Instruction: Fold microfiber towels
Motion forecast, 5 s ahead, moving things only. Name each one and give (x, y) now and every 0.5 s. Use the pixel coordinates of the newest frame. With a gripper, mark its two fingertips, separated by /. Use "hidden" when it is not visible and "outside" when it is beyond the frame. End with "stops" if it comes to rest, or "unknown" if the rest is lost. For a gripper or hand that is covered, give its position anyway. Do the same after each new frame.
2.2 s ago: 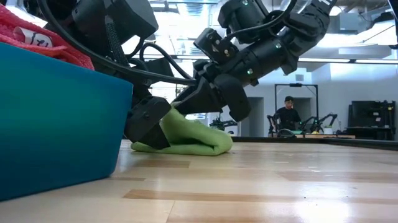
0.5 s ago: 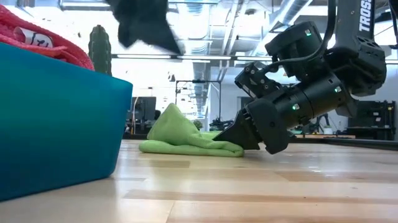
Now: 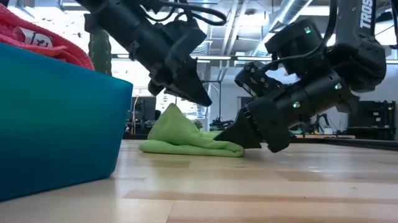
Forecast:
green microfiber towel: (187, 136) (189, 140) (187, 142) (187, 142) (187, 144) (189, 144) (195, 143) (197, 142) (197, 130) (136, 63) (79, 27)
robot's left gripper: (209, 104)/(209, 104) (180, 113)/(180, 113) (170, 152)/(170, 152) (183, 95)/(183, 95) (169, 142)/(169, 142) (180, 139)/(180, 139) (179, 146)/(179, 146) (181, 147)/(181, 147) (184, 60)/(184, 60) (106, 59)/(106, 59) (68, 53)/(68, 53)
robot's right gripper: (208, 148)/(210, 146) (204, 115)/(206, 115) (204, 125)/(206, 125) (203, 138)/(205, 137) (212, 113)/(215, 115) (256, 117)/(266, 131) (217, 130)/(236, 152) (224, 146)/(235, 156) (229, 126)/(229, 127) (179, 38)/(179, 39) outside

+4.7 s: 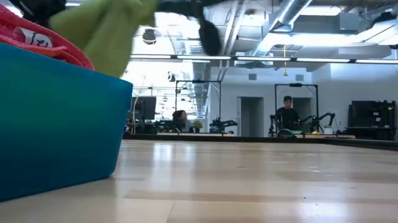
green microfiber towel: (104, 32) (62, 23) (30, 19) (41, 35) (42, 39) (40, 40) (38, 45) (37, 61) (38, 58) (43, 46) (43, 57)
robot's left gripper: (91, 56)/(91, 56) (61, 51)/(61, 51) (61, 32)/(61, 32) outside outside outside outside outside (40, 49)/(40, 49) (37, 85)/(37, 85) (38, 85)/(38, 85)
robot's right gripper: (145, 8)/(145, 10) outside outside/(36, 5) (42, 18)/(68, 43) (51, 23)/(84, 53) outside (31, 25)/(52, 39) (38, 54)/(56, 64) (35, 48)/(54, 58) outside outside/(17, 67)

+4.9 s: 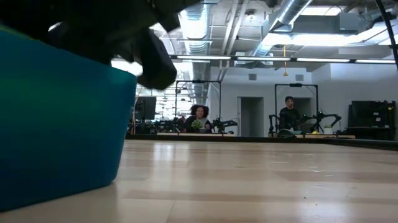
green microfiber towel: (42, 57) (44, 56) (53, 37) stops
robot's left gripper: (38, 86)/(38, 86) (43, 79)/(43, 79) outside outside (52, 24)/(52, 24) (34, 16)/(34, 16) outside outside outside outside outside
robot's right gripper: (1, 45)/(23, 54) (0, 69)/(23, 76) outside outside (301, 30)/(301, 34) (316, 31)/(317, 35) (311, 55)/(313, 57) (303, 60)/(304, 63) (303, 69)/(304, 71) stops

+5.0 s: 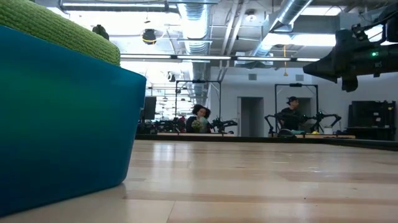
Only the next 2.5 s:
robot's left gripper: outside (35, 5)/(35, 5) stops

